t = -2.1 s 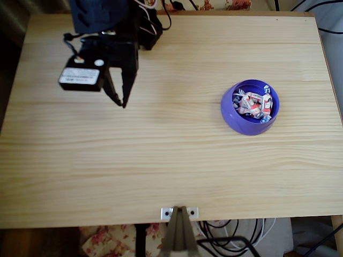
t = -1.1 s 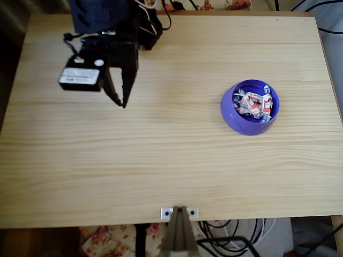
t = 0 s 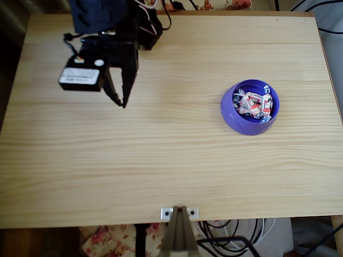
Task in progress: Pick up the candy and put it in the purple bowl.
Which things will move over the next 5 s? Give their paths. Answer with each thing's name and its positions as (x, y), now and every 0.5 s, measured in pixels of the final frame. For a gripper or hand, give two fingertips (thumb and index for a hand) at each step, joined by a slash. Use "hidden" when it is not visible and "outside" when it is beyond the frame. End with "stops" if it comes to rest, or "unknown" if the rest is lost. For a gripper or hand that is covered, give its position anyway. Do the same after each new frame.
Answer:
wrapped candy: hidden hidden hidden hidden (183, 82) (164, 90) (144, 99) (132, 104) stops
purple bowl: (250, 107) (250, 107) (250, 107) (250, 107) (250, 107) (250, 107) (250, 107) (250, 111) (250, 120) (249, 131) (248, 145)
human hand: outside outside outside outside (275, 41)/(253, 46) outside outside outside outside (268, 109)/(262, 99) outside

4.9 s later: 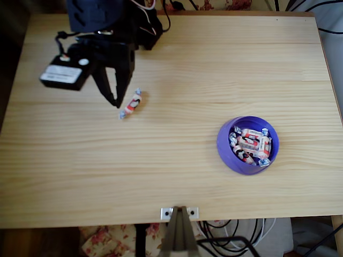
wrapped candy: (132, 104) (132, 104) (132, 104) (132, 104) (132, 104) (131, 104) (130, 105) (128, 107) (150, 101) (194, 102) (228, 123)
gripper: (119, 107)/(119, 107) (119, 71)/(119, 71) (140, 66)/(140, 65) (140, 90)/(138, 89) (135, 100)/(126, 92) (137, 106)/(127, 98) (141, 109)/(132, 102) (140, 108)/(136, 105) (152, 102)/(147, 102) (204, 101)/(197, 103) (234, 124)/(227, 125)

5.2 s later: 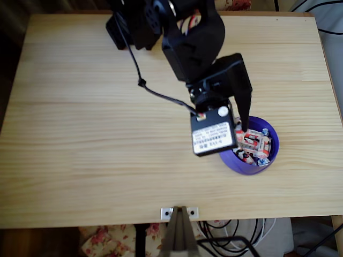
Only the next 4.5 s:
wrapped candy: (238, 134) (271, 127) (268, 136) (261, 142) (256, 145) stops
gripper: (243, 133)/(236, 135) (279, 127)/(271, 130) (282, 125)/(275, 128) (271, 131)/(264, 133) (268, 135)/(256, 138) (252, 134)/(252, 134) (130, 139)/(130, 139) (122, 111)/(122, 111) (127, 108)/(127, 108) (127, 106)/(127, 106)

